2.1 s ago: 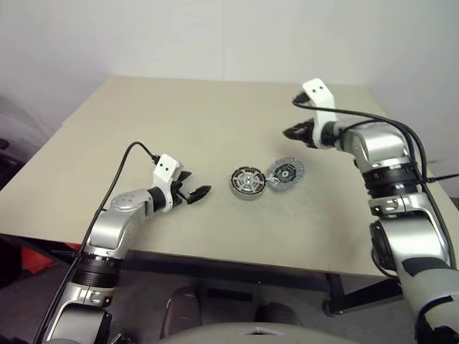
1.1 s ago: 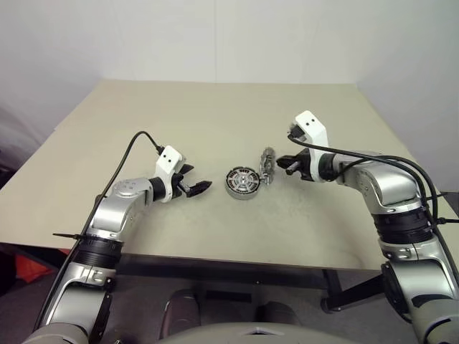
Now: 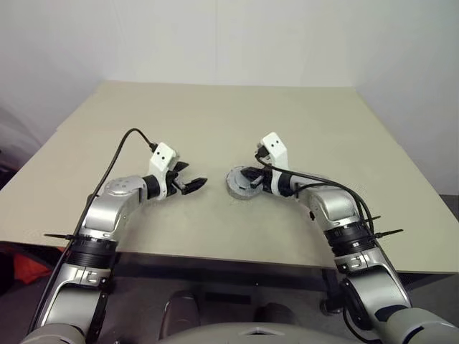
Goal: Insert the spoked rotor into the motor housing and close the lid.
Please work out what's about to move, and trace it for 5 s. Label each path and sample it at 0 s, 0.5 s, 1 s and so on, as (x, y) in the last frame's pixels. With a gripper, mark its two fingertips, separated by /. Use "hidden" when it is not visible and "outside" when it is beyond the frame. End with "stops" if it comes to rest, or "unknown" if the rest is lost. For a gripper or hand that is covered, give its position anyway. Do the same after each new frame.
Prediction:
right gripper: (240, 172)/(243, 169) (234, 177)/(248, 162) (230, 183)/(244, 167) stops

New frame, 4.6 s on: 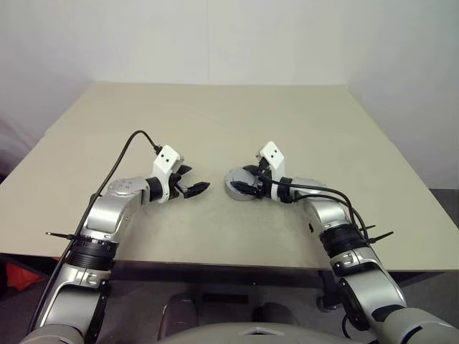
left gripper: (210, 183)/(192, 168) (210, 183)/(192, 168) (211, 182)/(192, 167) (232, 177)/(213, 166) (240, 170)/(229, 173) (240, 177)/(233, 182) (241, 182)/(234, 185) (243, 183)/(235, 186) (243, 176)/(235, 180) (227, 178)/(220, 181) (216, 176)/(210, 179)
right gripper: (230, 183)/(242, 168) (229, 181)/(242, 167) (230, 185)/(241, 168) (230, 186)/(242, 168) (230, 186)/(242, 168) (231, 187)/(242, 169) (232, 188)/(245, 168) (233, 191)/(245, 169) (232, 184)/(243, 161) (239, 178)/(251, 156) (240, 183)/(253, 162)

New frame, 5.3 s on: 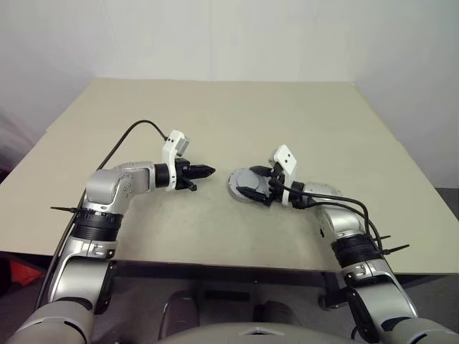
left gripper: (216, 170)/(209, 173) (212, 167)/(206, 172) (207, 168)/(201, 173) stops

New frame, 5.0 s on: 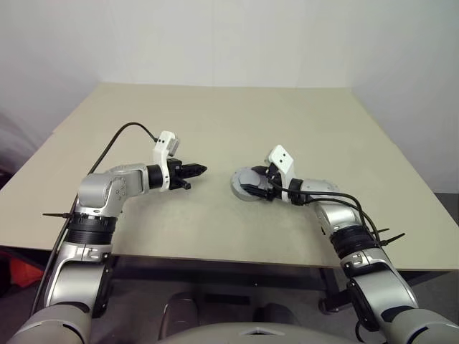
left gripper: (207, 168)/(202, 172) (221, 170)/(215, 174) (233, 174)/(227, 178) (239, 177)/(232, 180) (240, 177)/(233, 180) (242, 178)/(235, 181) (243, 180)/(236, 183) (246, 183)/(238, 185) (246, 185)/(238, 187) (243, 185)/(236, 187) (241, 185)/(234, 187)
right gripper: (240, 185)/(251, 168) (240, 185)/(251, 168) (240, 186)/(251, 168) (239, 187)/(250, 168) (237, 188)/(250, 167) (238, 178)/(253, 159) (245, 165)/(259, 153) (267, 157)/(273, 164) (269, 174)/(279, 188) (254, 176)/(264, 193) (248, 174)/(258, 189)

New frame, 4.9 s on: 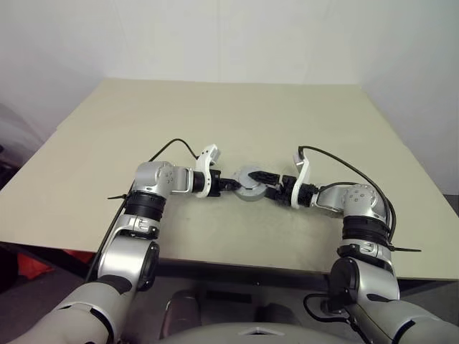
round gray motor housing: (251, 184) (250, 180) (246, 172) (242, 163) (233, 136) (220, 150) (223, 150) (220, 147) (219, 150) (187, 143) (152, 163)
round gray motor lid: (251, 180) (250, 176) (246, 168) (242, 158) (233, 132) (220, 146) (223, 146) (220, 143) (219, 147) (187, 140) (152, 160)
left gripper: (241, 185)/(234, 187) (240, 184)/(233, 186) (228, 170)/(221, 174) (212, 153)/(207, 158) (199, 146)/(194, 152) (214, 133)/(208, 153) (231, 138)/(222, 153) (227, 135)/(218, 150) (224, 141)/(216, 154) (191, 133)/(186, 147) (153, 153)/(151, 166)
right gripper: (247, 174)/(257, 190) (252, 173)/(258, 184) (249, 165)/(255, 177) (246, 155)/(251, 168) (239, 128)/(243, 145) (227, 143)/(232, 158) (229, 143)/(234, 157) (227, 138)/(232, 154) (235, 134)/(241, 149) (242, 135)/(252, 150) (245, 140)/(255, 155)

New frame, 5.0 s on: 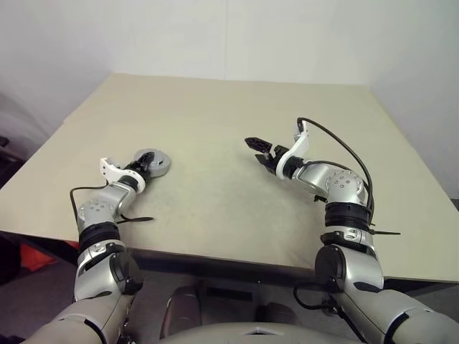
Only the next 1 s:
round gray motor housing: (152, 163) (141, 172) (146, 173)
round gray motor lid: (152, 160) (141, 168) (146, 170)
left gripper: (153, 153)/(151, 166) (141, 157)/(139, 176) (157, 186)/(145, 201)

